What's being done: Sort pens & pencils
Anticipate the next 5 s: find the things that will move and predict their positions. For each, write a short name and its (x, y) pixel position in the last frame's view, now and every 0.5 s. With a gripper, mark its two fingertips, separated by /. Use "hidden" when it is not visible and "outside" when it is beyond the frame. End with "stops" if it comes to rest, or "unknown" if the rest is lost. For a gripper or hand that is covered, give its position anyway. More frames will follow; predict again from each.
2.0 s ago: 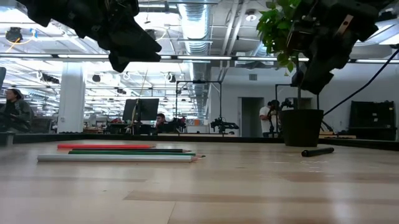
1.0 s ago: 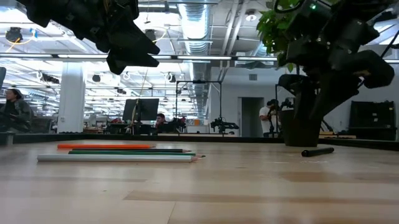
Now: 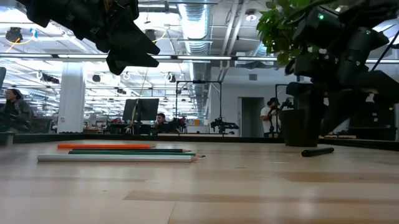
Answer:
robot's right gripper: (319, 134)/(305, 131) (303, 119)/(289, 118) (314, 133)/(299, 132) (316, 141)/(302, 139) (321, 147)/(306, 145) (318, 148)/(304, 146) (307, 156)/(294, 154) (296, 160)/(284, 157) (308, 162)/(296, 160) (306, 162)/(294, 160) (302, 161)/(291, 159)

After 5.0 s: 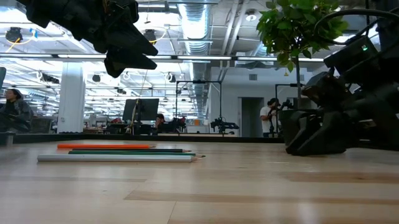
black pen: (322, 151) (322, 151) (323, 151) (324, 151) (325, 151) (327, 152) (328, 152) (331, 152) (331, 148) (325, 133) (315, 107)
robot's right gripper: (302, 161)/(291, 159) (298, 161)/(288, 159) (298, 161)/(290, 160) (298, 161)/(291, 160) (297, 161)/(292, 160) (296, 160)/(291, 159) (295, 158)/(291, 158) (293, 154)/(289, 154) (291, 147)/(287, 147) (284, 128)/(280, 129) (279, 93)/(274, 96)

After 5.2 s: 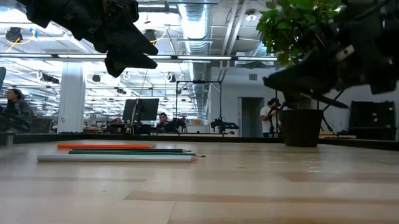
black pen: (311, 95) (297, 63) (301, 44) (314, 35) hidden hidden hidden hidden hidden hidden hidden
robot's left gripper: (156, 65)/(156, 53) (156, 65)/(157, 54) (156, 66)/(157, 55) (157, 50)/(157, 36) (157, 37)/(154, 21) stops
robot's right gripper: (269, 79)/(265, 82) (250, 39)/(247, 44) (249, 26)/(246, 31) outside outside outside outside outside outside outside outside

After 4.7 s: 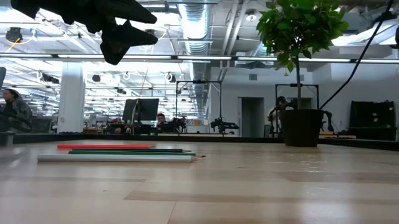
robot's left gripper: (156, 39)/(155, 22) (156, 39)/(155, 22) (156, 41)/(154, 24) (155, 41)/(154, 24) (151, 54)/(150, 40) (140, 80)/(144, 77) (133, 106)/(134, 103) (134, 106)/(135, 104) (140, 111)/(142, 110) (143, 134)/(145, 136) (139, 138)/(141, 140)
robot's right gripper: outside outside outside (285, 12)/(278, 18) (254, 60)/(253, 62) (249, 68)/(250, 69) (250, 71)/(251, 72) (250, 71)/(251, 72) (250, 71)/(251, 72) (252, 74)/(252, 75) (252, 75)/(253, 77)

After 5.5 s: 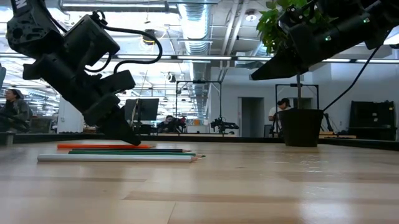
robot's left gripper: (136, 141)/(138, 142) (140, 149)/(142, 152) (136, 152)/(138, 155) (135, 146)/(137, 147) (136, 146)/(137, 146) (138, 148)/(141, 149) (139, 153)/(142, 154) stops

